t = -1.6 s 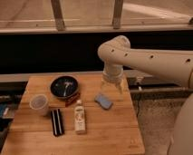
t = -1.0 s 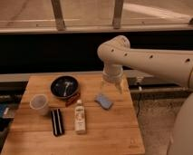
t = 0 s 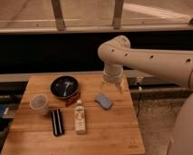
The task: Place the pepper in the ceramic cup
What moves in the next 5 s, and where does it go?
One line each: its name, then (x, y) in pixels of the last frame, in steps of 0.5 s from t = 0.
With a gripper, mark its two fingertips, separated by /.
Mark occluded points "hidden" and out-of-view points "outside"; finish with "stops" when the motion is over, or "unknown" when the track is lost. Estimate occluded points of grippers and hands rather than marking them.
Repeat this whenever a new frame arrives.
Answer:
robot's right gripper: (103, 88)/(121, 92) (99, 89)/(118, 92) (94, 86)/(112, 88) (84, 85)/(102, 86) (81, 87)/(99, 87) (74, 92)/(90, 91) (74, 95)/(90, 94) (74, 95)/(90, 94) (76, 99)/(91, 98) (73, 98)/(88, 96) (68, 97)/(82, 96)

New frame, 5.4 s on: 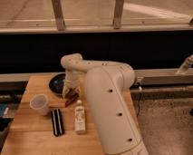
red pepper: (72, 100) (72, 100) (71, 100) (71, 99) (72, 98) (79, 94) (83, 89) (75, 84) (66, 82) (57, 80) (52, 80)
robot's right gripper: (64, 98)/(79, 96) (65, 100)/(80, 99) (68, 102)/(74, 101) (70, 100)/(71, 100) (72, 100)/(73, 100) (80, 96)/(81, 96) (82, 89)/(84, 89) (75, 83)/(76, 83) (62, 78)/(63, 78) (54, 79)/(55, 78) (53, 79)/(55, 79)

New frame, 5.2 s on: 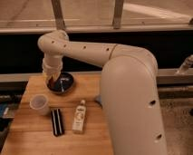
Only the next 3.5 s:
red pepper: (51, 81) (44, 85) (40, 94) (39, 99) (39, 100) (39, 100) (38, 101) (39, 103)
robot's right gripper: (50, 81)/(52, 81) (42, 85)/(44, 84) (38, 94)/(39, 94) (38, 99)/(39, 98) (37, 99)/(38, 99) (33, 101)/(41, 98) (26, 104)/(47, 96) (26, 105)/(47, 96)

